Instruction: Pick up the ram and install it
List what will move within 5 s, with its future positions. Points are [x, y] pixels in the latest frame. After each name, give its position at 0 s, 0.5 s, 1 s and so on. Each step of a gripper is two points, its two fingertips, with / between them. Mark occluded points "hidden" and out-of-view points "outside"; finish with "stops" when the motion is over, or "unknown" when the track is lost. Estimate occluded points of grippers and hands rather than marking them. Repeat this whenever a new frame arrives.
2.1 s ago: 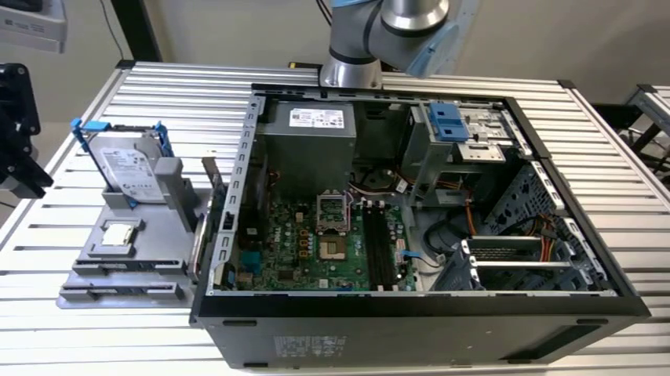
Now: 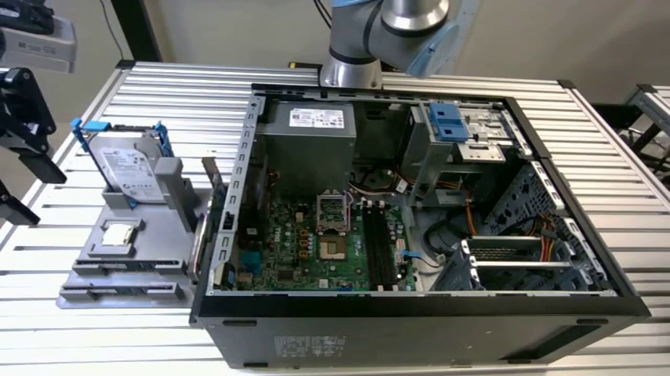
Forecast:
gripper: [60, 158]/[10, 232] [62, 163]/[12, 237] [65, 168]/[15, 242] [67, 173]/[17, 246] [69, 178]/[20, 251] [71, 183]/[22, 255] [72, 187]/[24, 259] [74, 190]/[26, 262] [75, 194]/[27, 266] [76, 199]/[29, 270] [78, 204]/[30, 274]

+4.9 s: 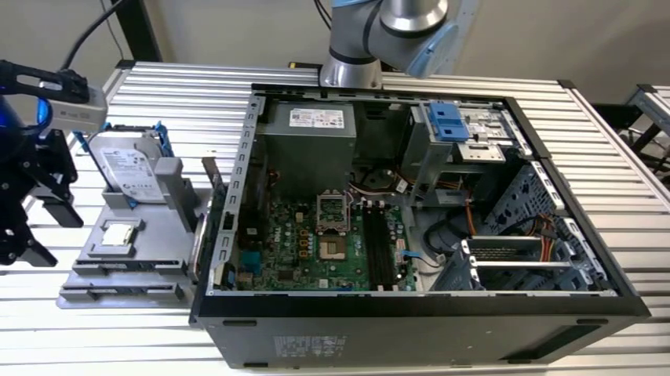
gripper: [77, 203]/[30, 273] [79, 207]/[31, 277] [82, 211]/[36, 281] [86, 210]/[43, 279] [90, 212]/[49, 281] [92, 214]/[52, 283] [94, 216]/[55, 284] [98, 220]/[60, 288] [101, 222]/[65, 289] [102, 217]/[69, 284] [96, 219]/[65, 286]

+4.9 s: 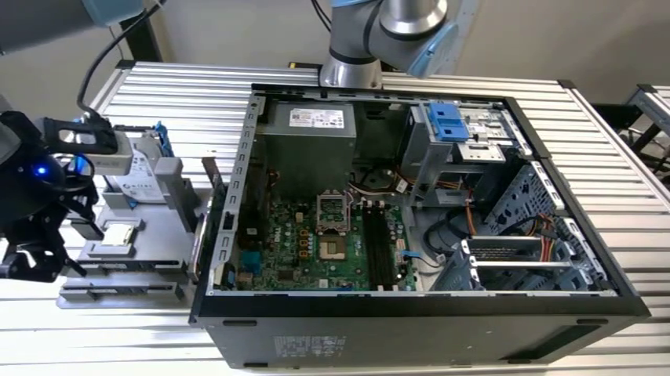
gripper: [97, 219]/[64, 285] [96, 223]/[70, 289] [97, 227]/[71, 292] [99, 232]/[74, 298] [100, 242]/[75, 308] [102, 246]/[79, 312] [104, 248]/[81, 313] [109, 247]/[87, 310] stops

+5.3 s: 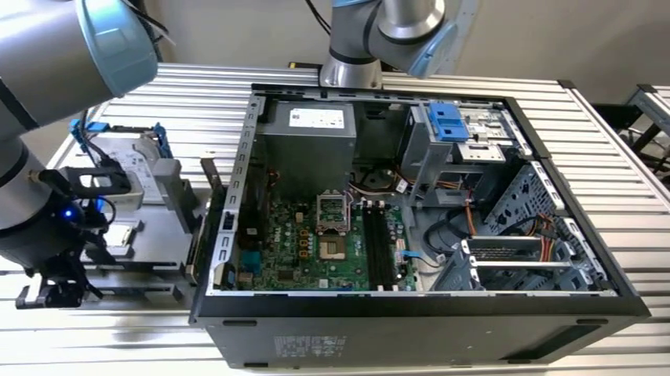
gripper: [106, 246]/[84, 309] [103, 250]/[80, 315] [102, 258]/[80, 324] [104, 260]/[81, 325] [106, 260]/[84, 326] [110, 261]/[88, 325] [110, 259]/[89, 323] [110, 258]/[89, 322] [110, 257]/[89, 320] [110, 256]/[89, 320] [107, 271]/[95, 306]

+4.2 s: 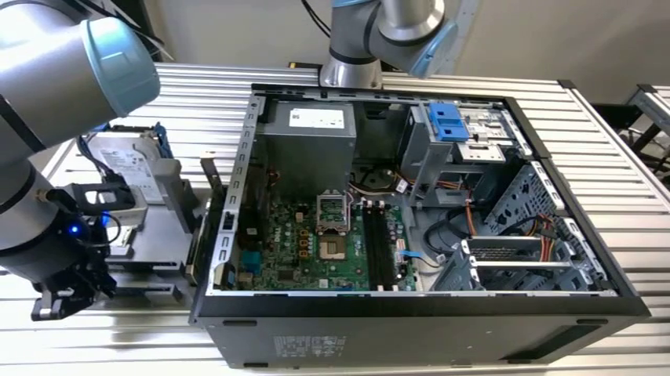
RAM stick: [117, 290] [113, 286] [109, 282] [105, 277] [100, 272] [93, 264] [88, 257] [81, 246] [72, 235] [62, 222] [50, 209]
gripper: [110, 257]/[89, 320] [110, 256]/[89, 320] [102, 288]/[102, 288] [95, 280]/[95, 280] [87, 272]/[87, 272] [79, 264]/[79, 264] [70, 254]/[70, 254] [60, 244]/[60, 244] [48, 232]/[48, 232] [36, 219]/[36, 219] [22, 204]/[22, 204]

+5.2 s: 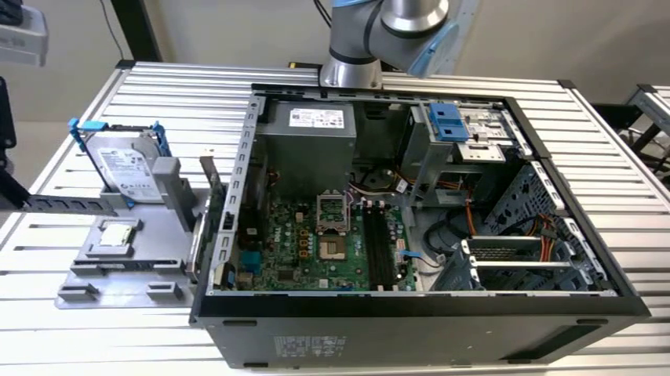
RAM stick: [45, 204] [35, 193] [32, 187] [43, 187] [53, 188] [63, 188] [75, 188] [94, 188] [112, 188] [129, 189] [145, 189]
gripper: [16, 198]/[16, 198] [4, 187]/[4, 187] [0, 182]/[0, 182] [0, 182]/[0, 182] [8, 182]/[8, 182] [28, 182]/[28, 182] [52, 183]/[52, 183] [76, 183]/[76, 183] [96, 183]/[96, 183] [111, 183]/[111, 183] [126, 184]/[126, 184]

